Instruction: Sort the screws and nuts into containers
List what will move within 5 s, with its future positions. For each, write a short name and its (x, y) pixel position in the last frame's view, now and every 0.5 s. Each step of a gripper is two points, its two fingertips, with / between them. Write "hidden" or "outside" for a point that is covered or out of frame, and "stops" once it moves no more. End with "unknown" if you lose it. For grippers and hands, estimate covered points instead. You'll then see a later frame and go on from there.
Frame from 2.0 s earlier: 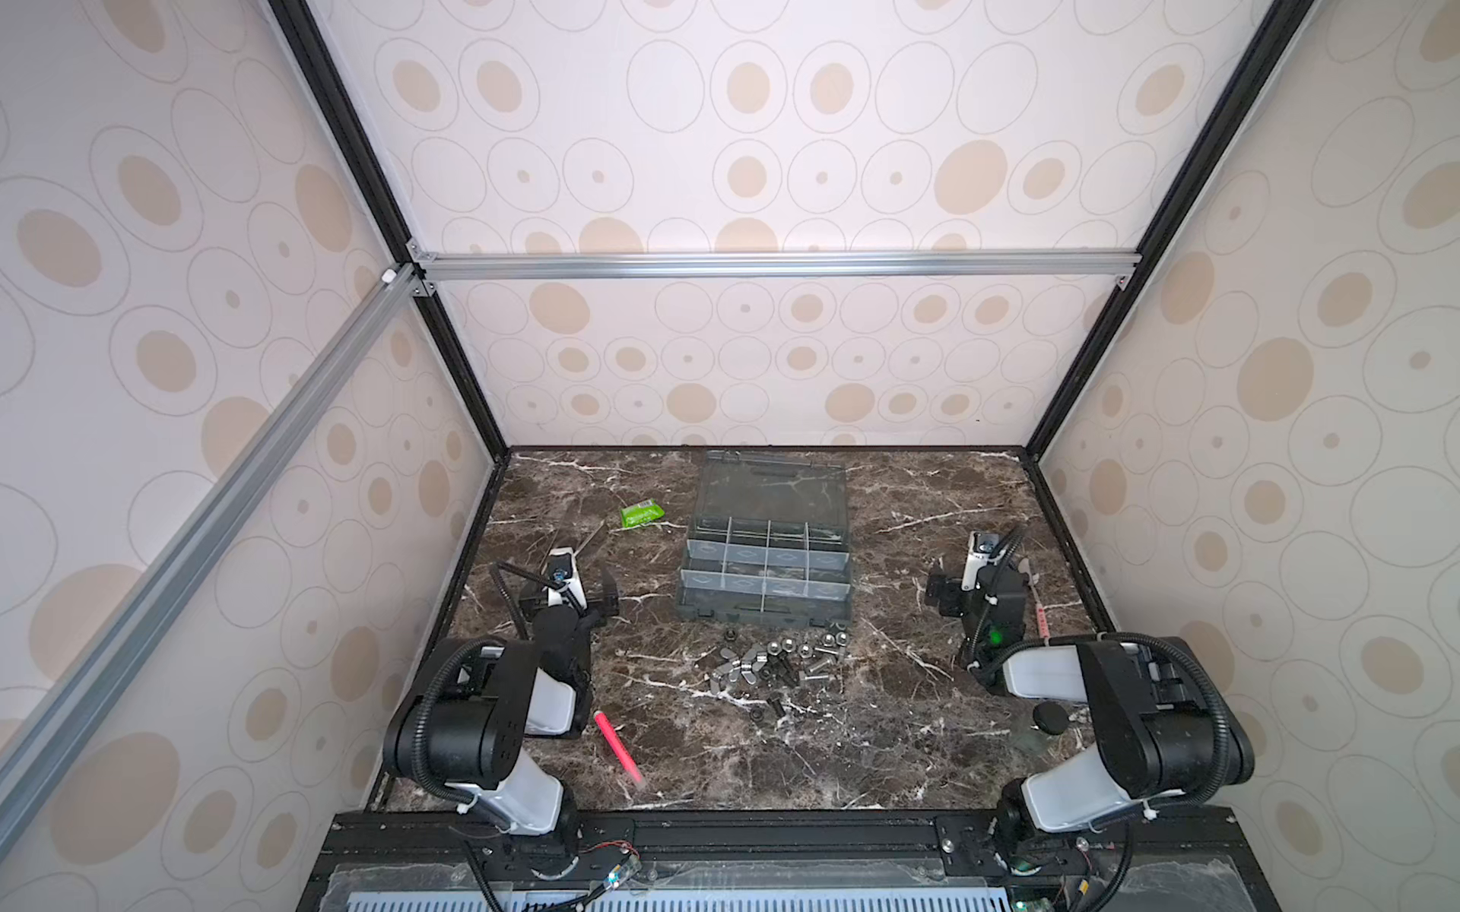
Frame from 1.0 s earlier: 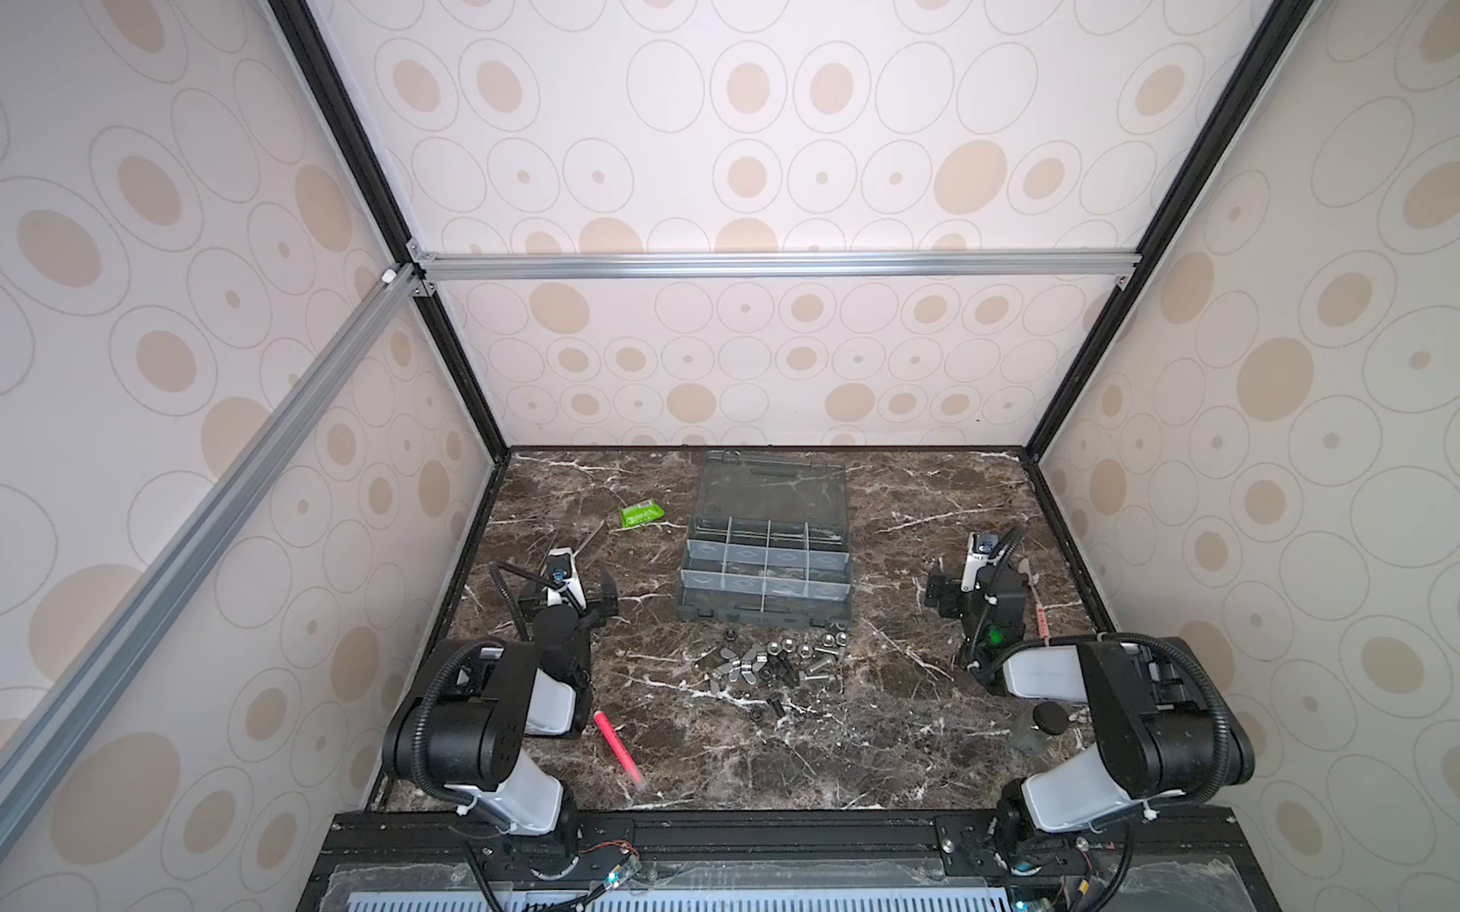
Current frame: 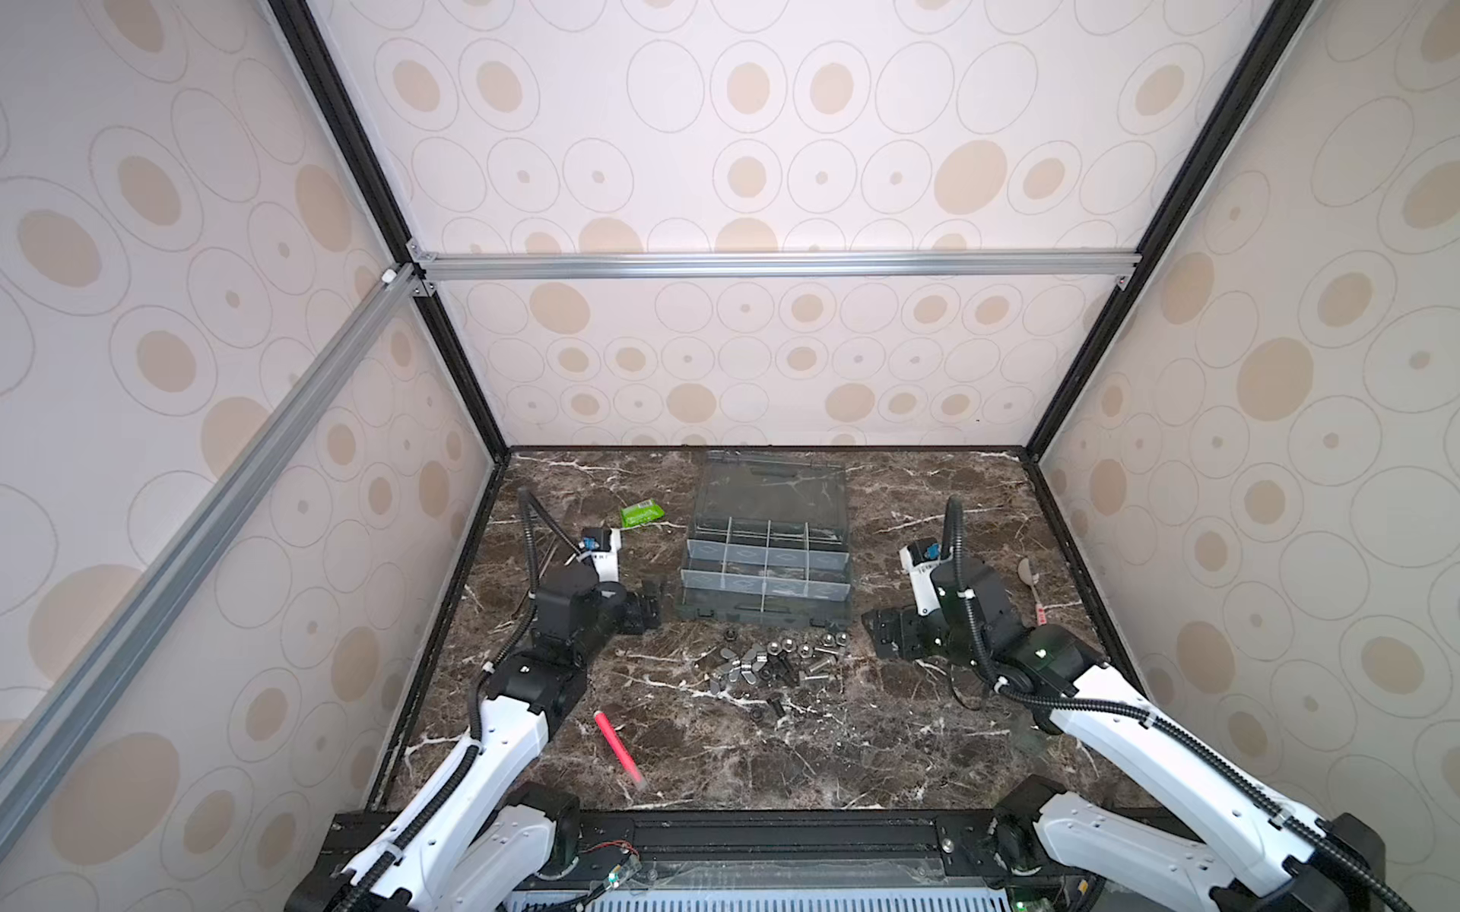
robot's left gripper: (618, 576)/(665, 576) (646, 623)/(682, 624) (677, 650)/(705, 653) (701, 673)/(723, 679) (714, 670)/(733, 676) (713, 671)/(728, 676) (715, 673)/(724, 676) (715, 670)/(722, 673) (717, 644)/(724, 647) (727, 591)/(735, 593) (722, 586)/(730, 588)
robot's right gripper: (865, 615)/(919, 604) (837, 689)/(892, 677) (822, 693)/(878, 680) (826, 684)/(883, 675) (830, 687)/(886, 679) (830, 687)/(887, 681) (832, 689)/(889, 683) stops

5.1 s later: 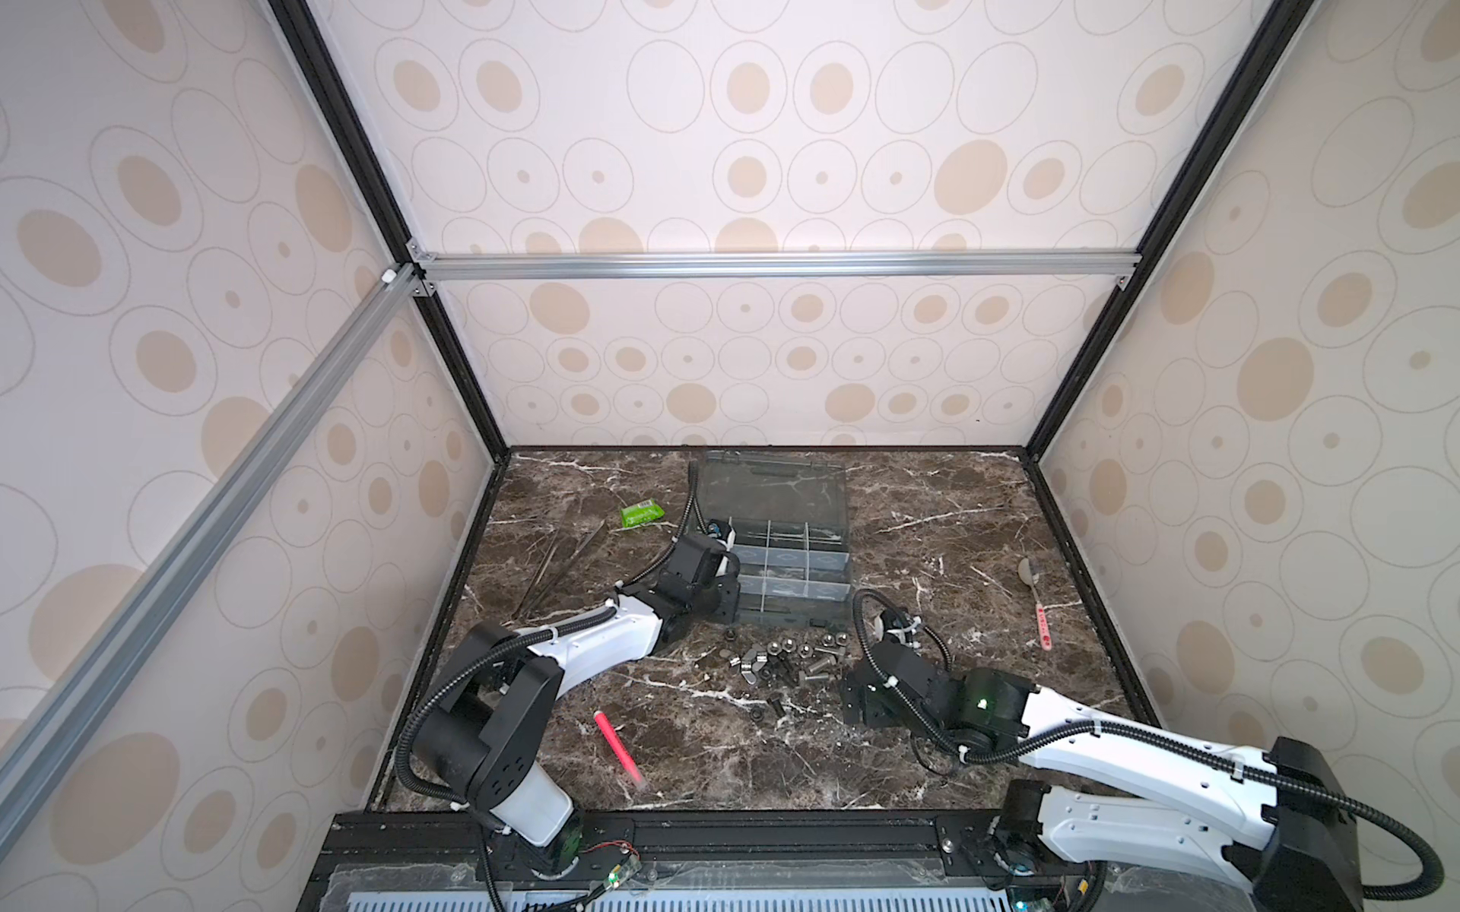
robot's left gripper: (723, 586)/(732, 587) (718, 577)/(741, 580) (686, 569)/(728, 569) (656, 586)/(702, 583) (634, 604)/(682, 596) (617, 620)/(666, 609) stops
robot's right gripper: (842, 686)/(899, 682) (841, 687)/(899, 684) (837, 686)/(895, 683) (823, 676)/(881, 672) (773, 666)/(830, 654) (712, 663)/(759, 641) (706, 664)/(742, 646) (711, 665)/(736, 653) (718, 664)/(735, 655) stops

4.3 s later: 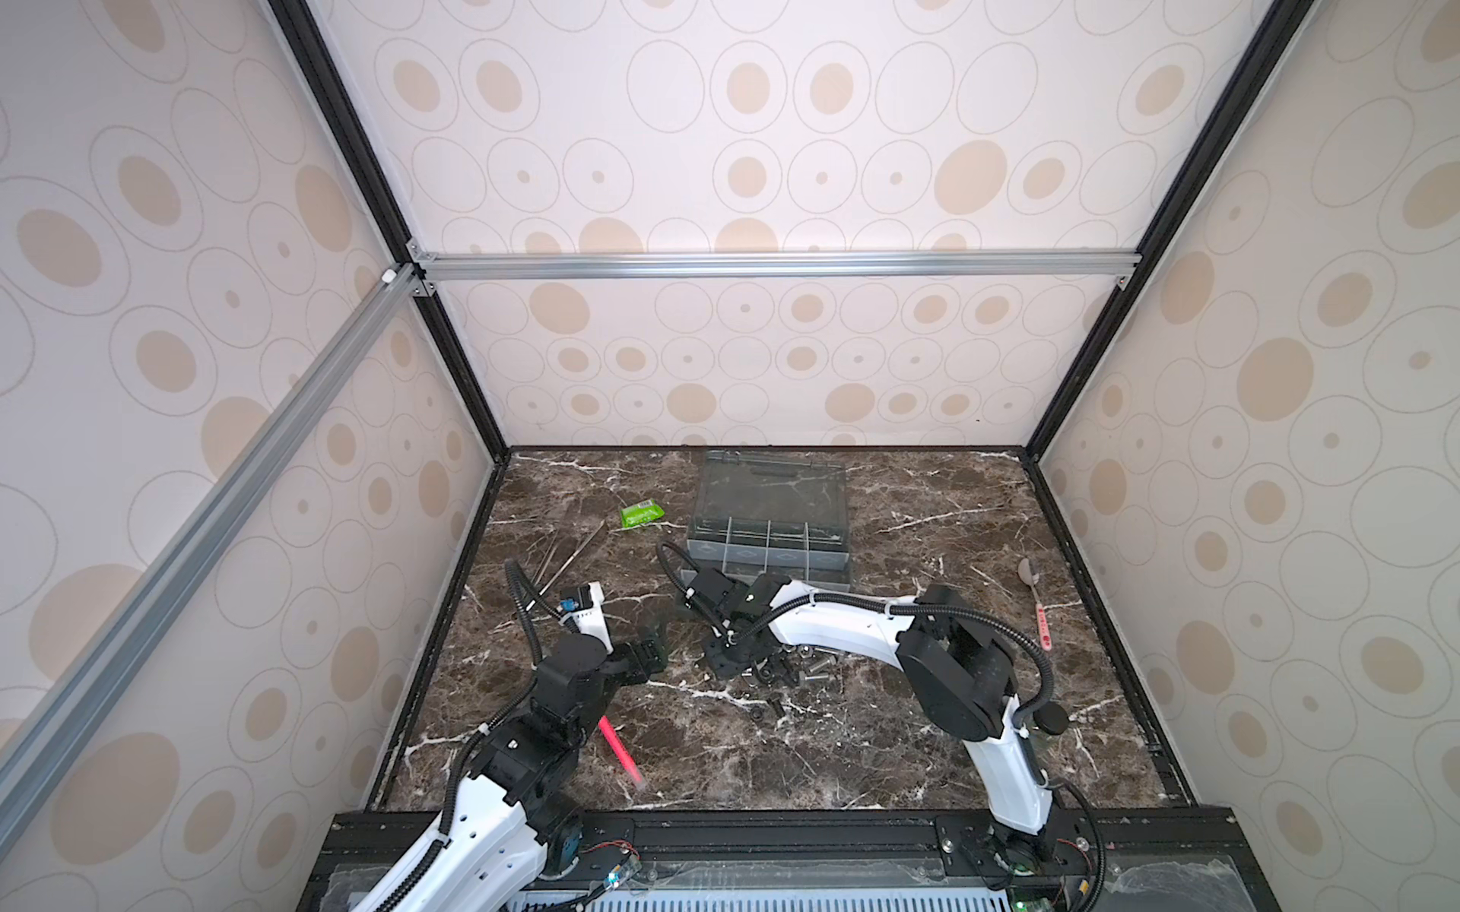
robot's left gripper: (613, 628)/(661, 616) (611, 628)/(659, 615) (612, 629)/(659, 615) (618, 638)/(664, 624) (624, 641)/(668, 626) (629, 642)/(670, 628) (637, 642)/(674, 630) (650, 642)/(679, 634) (667, 648)/(690, 643) (692, 653)/(714, 651) (727, 665)/(747, 665)
robot's right gripper: (722, 665)/(733, 659) (723, 664)/(730, 660) (725, 617)/(732, 614) (734, 566)/(741, 564) (742, 576)/(749, 574) (733, 582)/(752, 577) (736, 586)/(758, 581) (764, 593)/(788, 588) (835, 632)/(860, 630) (864, 646)/(891, 646) (870, 649)/(897, 651)

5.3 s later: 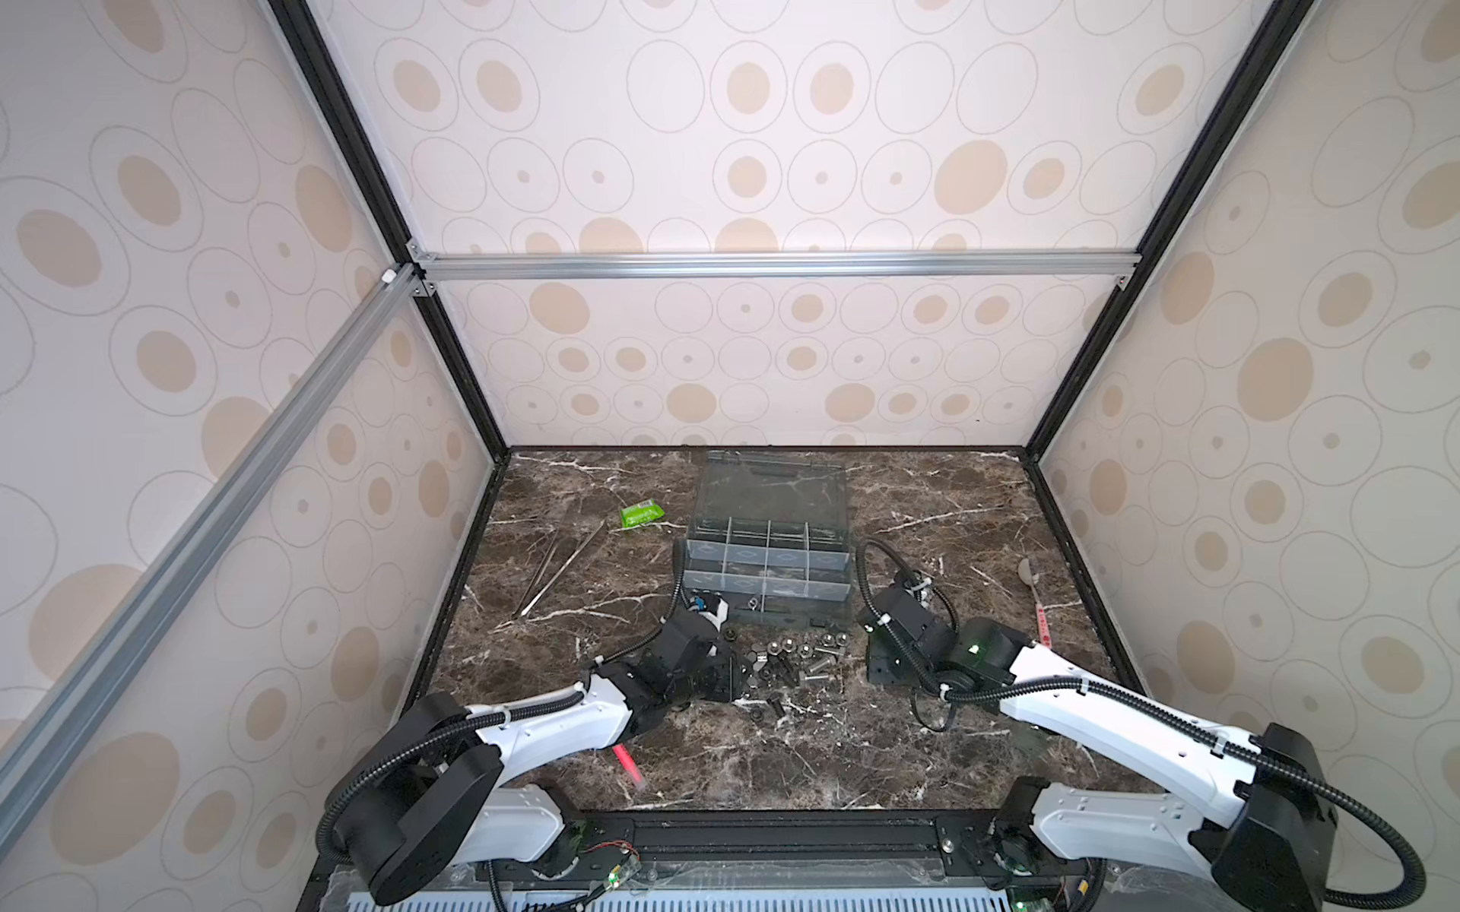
robot's left gripper: (731, 668)/(752, 668) (735, 665)/(756, 666) (737, 674)/(759, 677) (733, 668)/(754, 671) (728, 665)/(748, 668) (728, 662)/(749, 665) (736, 658)/(754, 661) (733, 662)/(747, 664) (736, 655)/(744, 656) (741, 593)/(749, 595) (727, 576)/(737, 576)

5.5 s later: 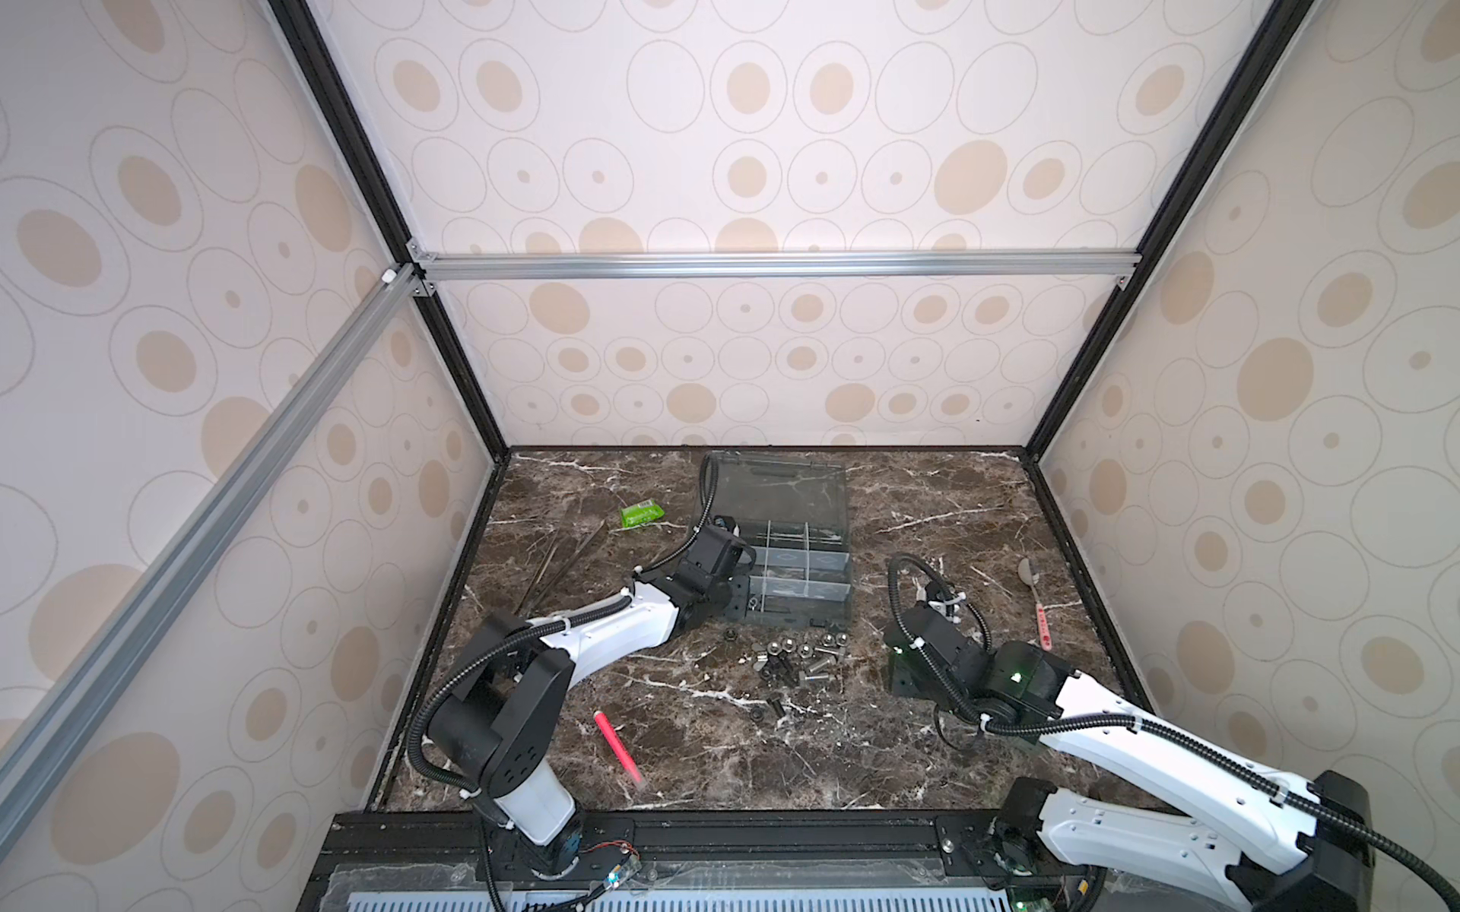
robot's left gripper: (724, 586)/(742, 587) (705, 603)/(723, 602) (678, 623)/(696, 621) (665, 636)/(683, 632) (658, 640)/(676, 636) stops
robot's right gripper: (891, 656)/(919, 660) (884, 657)/(912, 661) (862, 663)/(889, 665) (819, 655)/(845, 654) (769, 653)/(793, 649) (742, 659)/(765, 653) (739, 662)/(762, 655) (739, 657)/(762, 650) (737, 660)/(759, 652) (731, 662)/(747, 656) (734, 663)/(744, 659)

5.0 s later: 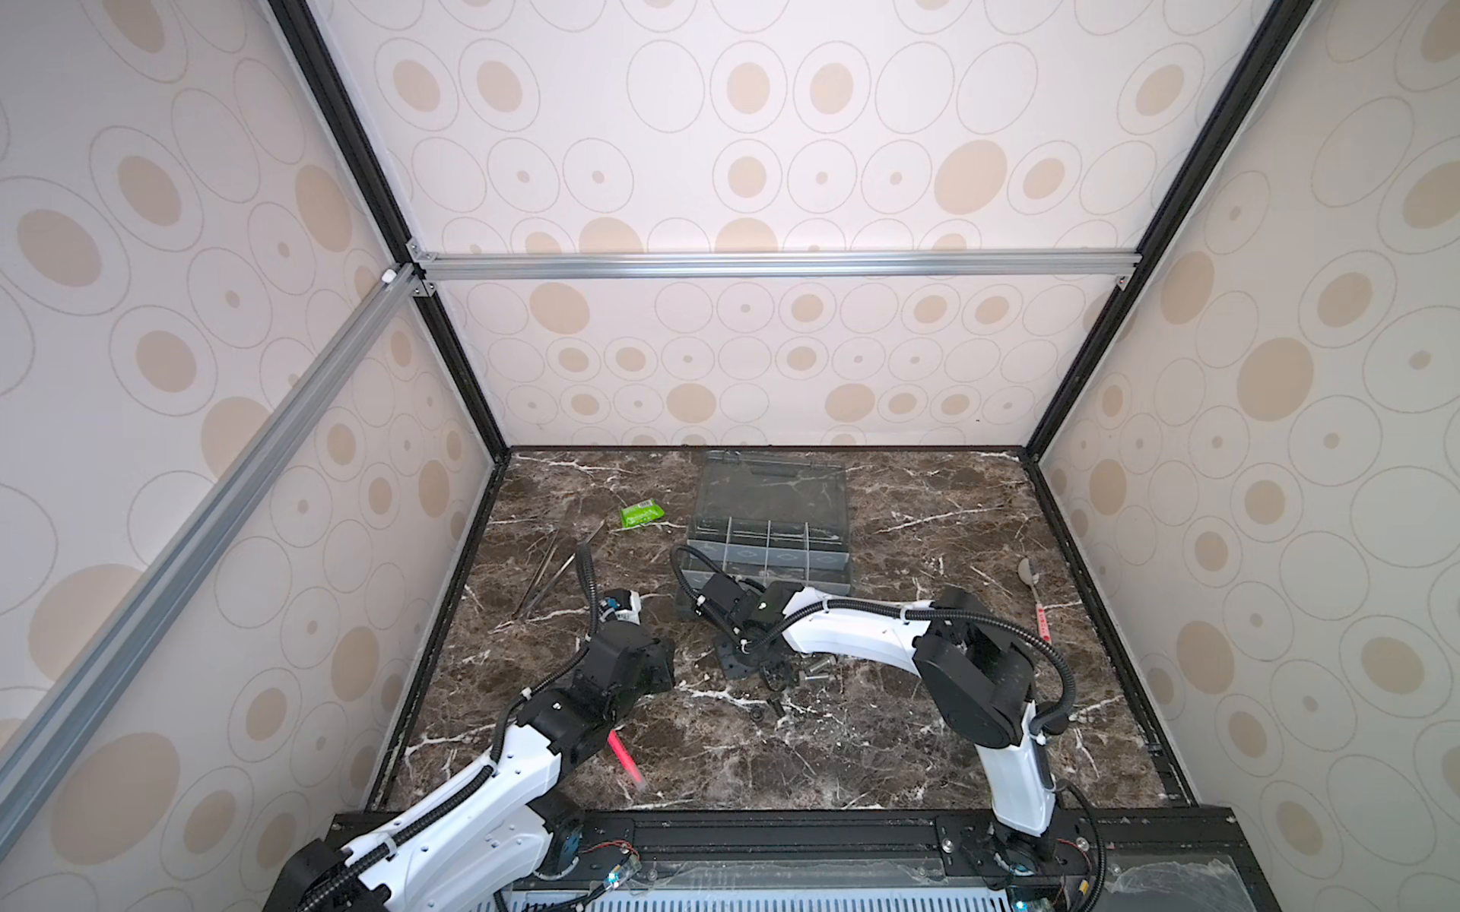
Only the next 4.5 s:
robot's right gripper: (734, 663)/(744, 659) (735, 662)/(743, 660) (732, 599)/(739, 596) (734, 587)/(741, 584) (728, 590)/(752, 582) (742, 587)/(767, 579) (784, 612)/(811, 606) (831, 645)/(859, 643) (840, 651)/(868, 651) (847, 654)/(876, 654)

